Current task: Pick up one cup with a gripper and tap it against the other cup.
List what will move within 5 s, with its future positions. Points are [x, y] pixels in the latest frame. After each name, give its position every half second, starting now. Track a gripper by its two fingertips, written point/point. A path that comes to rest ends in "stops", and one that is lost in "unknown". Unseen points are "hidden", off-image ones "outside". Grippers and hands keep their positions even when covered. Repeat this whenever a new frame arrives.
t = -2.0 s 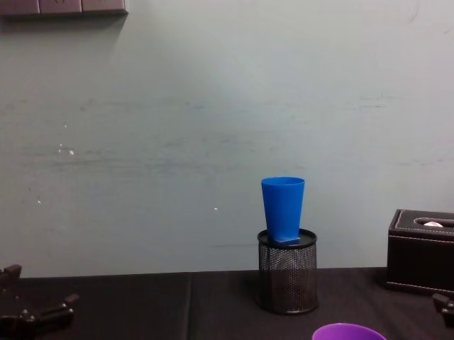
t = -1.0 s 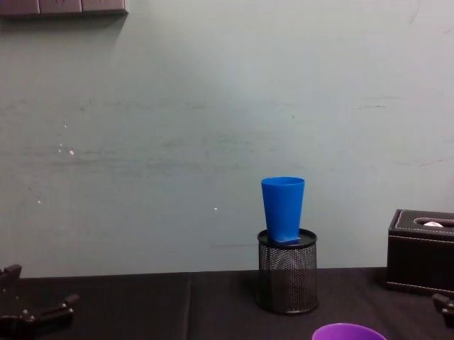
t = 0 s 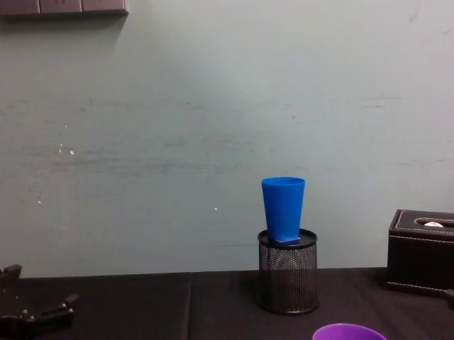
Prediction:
robot's right gripper: [448, 298]/outside outside outside outside outside outside outside/[357, 338] outside/[353, 336] outside/[349, 339] outside/[348, 339] outside/[350, 331]

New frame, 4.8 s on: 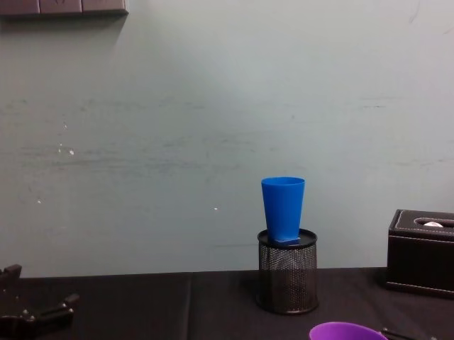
purple plastic cup: [348, 335] [348, 330] [334, 271] [325, 237] [319, 212] [318, 205] stops
robot's right gripper: outside/[348, 339] [319, 331]/[345, 308] [306, 249]/[331, 233] [298, 215]/[323, 202] [291, 191]/[316, 179] [290, 183]/[315, 172] stops

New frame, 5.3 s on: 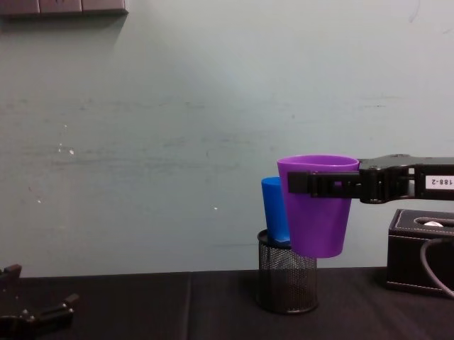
purple plastic cup: [318, 205] [318, 205] [318, 205] [318, 205] [318, 205] [318, 205] [318, 205] [318, 205] [317, 205] [314, 205] [303, 198]
robot's right gripper: [290, 183]/[315, 172] [290, 183]/[315, 172] [290, 183]/[315, 172] [290, 183]/[315, 172] [290, 183]/[315, 172] [290, 183]/[315, 172] [290, 183]/[315, 172] [290, 183]/[315, 172] [290, 183]/[315, 172] [288, 185]/[314, 175] [278, 177]/[304, 170]

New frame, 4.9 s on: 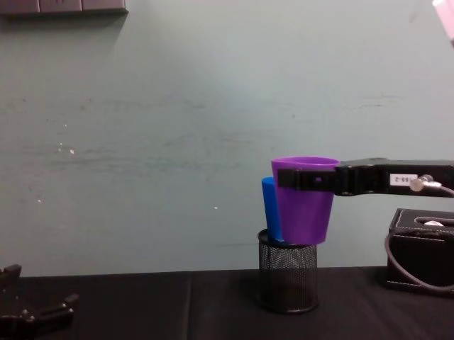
purple plastic cup: [305, 199] [292, 195] [286, 189] [284, 189] [281, 189] [281, 188] [281, 188] [281, 188] [281, 188] [281, 188] [283, 184]
robot's right gripper: [280, 178]/[306, 171] [269, 177]/[296, 170] [263, 169]/[290, 165] [263, 169]/[291, 167] [259, 169]/[287, 166] [259, 169]/[287, 167] [259, 169]/[287, 167] [259, 169]/[287, 167] [259, 169]/[287, 167] [260, 169]/[287, 167] [265, 165]/[292, 163]

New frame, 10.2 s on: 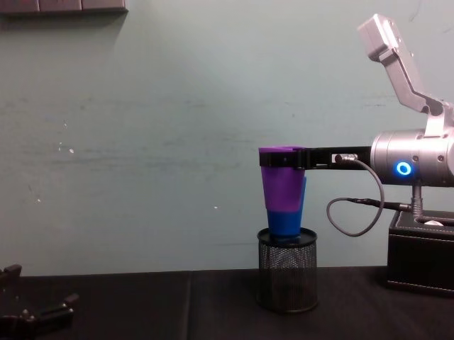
purple plastic cup: [282, 178] [282, 178] [282, 178] [282, 178] [282, 178] [280, 179] [279, 183] [287, 186] [299, 208] [310, 228] [306, 232]
robot's right gripper: [262, 160]/[289, 157] [262, 160]/[289, 157] [262, 160]/[289, 157] [262, 160]/[289, 157] [262, 160]/[289, 157] [259, 156]/[286, 155] [259, 164]/[285, 163] [266, 163]/[291, 161] [280, 183]/[304, 180] [284, 206]/[306, 197] [281, 210]/[304, 198]

